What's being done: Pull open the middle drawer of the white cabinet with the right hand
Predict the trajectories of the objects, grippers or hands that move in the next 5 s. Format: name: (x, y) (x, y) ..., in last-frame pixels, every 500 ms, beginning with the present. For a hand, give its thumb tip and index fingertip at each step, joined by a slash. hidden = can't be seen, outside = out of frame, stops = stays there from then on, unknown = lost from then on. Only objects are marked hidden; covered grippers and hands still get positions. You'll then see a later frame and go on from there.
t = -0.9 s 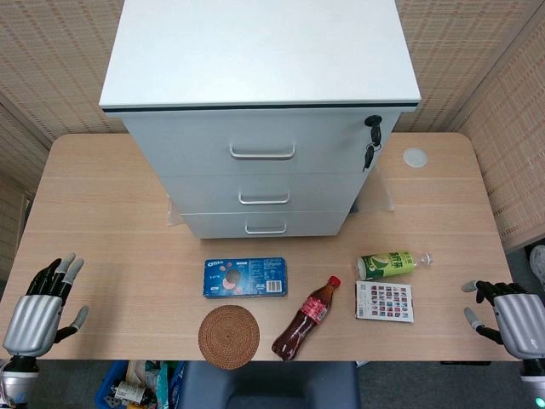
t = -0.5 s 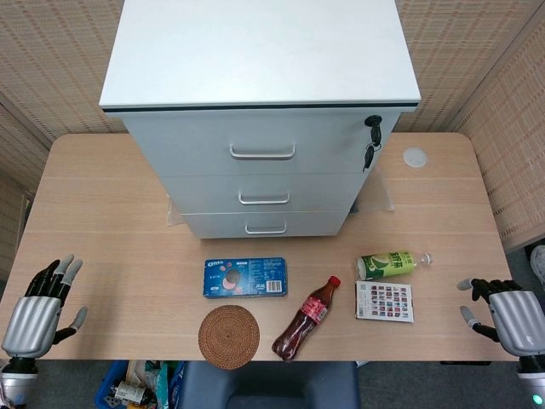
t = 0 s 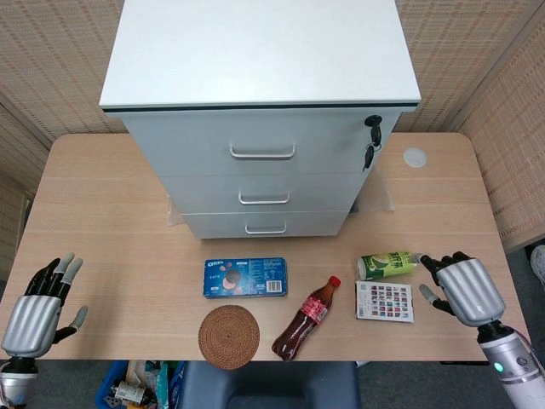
white middle drawer: (264, 193) (264, 193) (264, 193) (264, 193) (264, 193) (264, 194) (264, 198) (264, 205) (263, 212) (263, 220) (263, 227)
right robot hand: (422, 286)/(411, 259) (363, 259)/(338, 216) (329, 247)/(300, 205) (310, 236)/(280, 195) (302, 231)/(276, 194) (300, 233)/(275, 199) (301, 240)/(274, 207) (302, 254)/(272, 222) (301, 269)/(272, 241) (299, 284)/(269, 259) (298, 297)/(266, 273)

